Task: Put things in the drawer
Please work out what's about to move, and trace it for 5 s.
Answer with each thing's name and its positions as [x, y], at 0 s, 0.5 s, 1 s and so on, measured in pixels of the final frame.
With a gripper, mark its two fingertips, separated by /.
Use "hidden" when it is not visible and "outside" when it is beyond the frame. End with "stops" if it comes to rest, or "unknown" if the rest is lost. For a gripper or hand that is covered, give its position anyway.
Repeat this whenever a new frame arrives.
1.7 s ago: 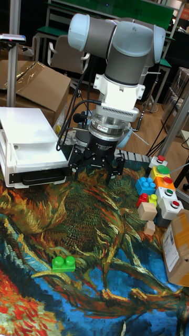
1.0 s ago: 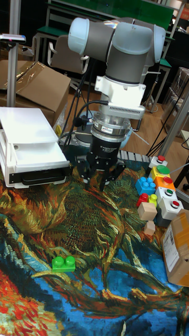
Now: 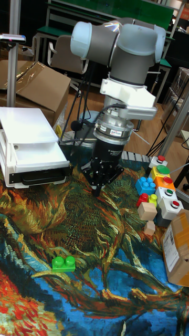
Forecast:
black two-finger gripper: [94, 196]/[97, 196] [92, 199]/[95, 198] [90, 201]/[92, 200] [87, 204]/[89, 203] [85, 211]/[87, 209] [83, 218]/[85, 216] [81, 227]/[82, 225] [76, 239]/[79, 232] [76, 244]/[80, 231] [74, 254]/[78, 239] [72, 264]/[75, 246]

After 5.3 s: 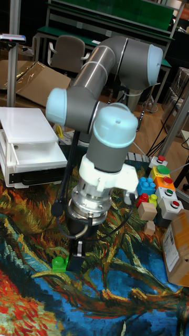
green toy brick: [64, 264] [64, 264] [64, 264] [64, 264] [64, 264] [64, 264] [64, 264] [64, 264] [63, 261] [62, 258] [60, 254]
black two-finger gripper: [70, 271]/[73, 252] [70, 274]/[72, 255] [72, 271]/[74, 252] [70, 272]/[72, 253] [70, 273]/[72, 254] [70, 273]/[71, 255] [70, 273]/[72, 255] [71, 272]/[72, 257] [70, 268]/[71, 258] [69, 265]/[70, 256] [67, 262]/[69, 253]

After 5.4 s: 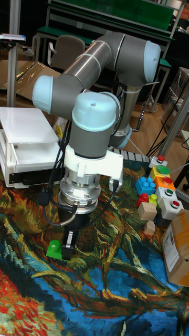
green toy brick: [59, 251] [58, 236] [56, 221] [57, 198] [56, 182] [50, 176] [44, 169] [41, 160] [39, 152] [37, 153] [38, 151]
black two-finger gripper: [66, 260]/[68, 251] [64, 244]/[67, 236] [62, 229]/[65, 221] [62, 206]/[66, 199] [61, 190]/[66, 183] [54, 182]/[60, 176] [47, 175]/[54, 170] [43, 166]/[52, 161] [40, 158]/[49, 153] [37, 159]/[47, 155] [36, 157]/[48, 154]

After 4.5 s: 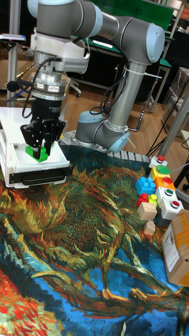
green toy brick: [37, 153] [38, 151] [38, 150] [38, 149] [38, 152] [37, 154] [36, 158] [33, 163] [31, 169] stops
black two-finger gripper: [37, 159]/[47, 155] [36, 157]/[48, 154] [35, 155]/[47, 153] [35, 154]/[46, 153] [34, 157]/[46, 155] [34, 160]/[46, 158] [34, 160]/[46, 158] [34, 158]/[47, 156] [33, 157]/[48, 154] [40, 149]/[46, 149] [45, 151]/[48, 151]

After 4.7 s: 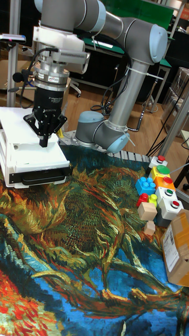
white drawer with black handle: [38, 159] [38, 159] [38, 159] [38, 159] [38, 159] [38, 159] [38, 159] [35, 153] [33, 148] [31, 143] [31, 140]
black two-finger gripper: [42, 146]/[45, 146] [48, 154]/[50, 154] [52, 161]/[55, 161] [53, 168]/[56, 168] [53, 169]/[55, 169] [52, 171]/[55, 171] [51, 173]/[54, 173] [48, 166]/[51, 166] [45, 160]/[48, 160] [43, 155]/[45, 155] [43, 153]/[46, 153]

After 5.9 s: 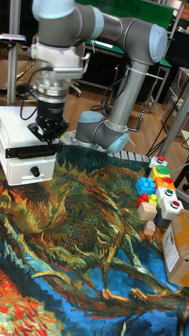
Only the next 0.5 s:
black two-finger gripper: [48, 152]/[51, 152] [52, 157]/[55, 157]

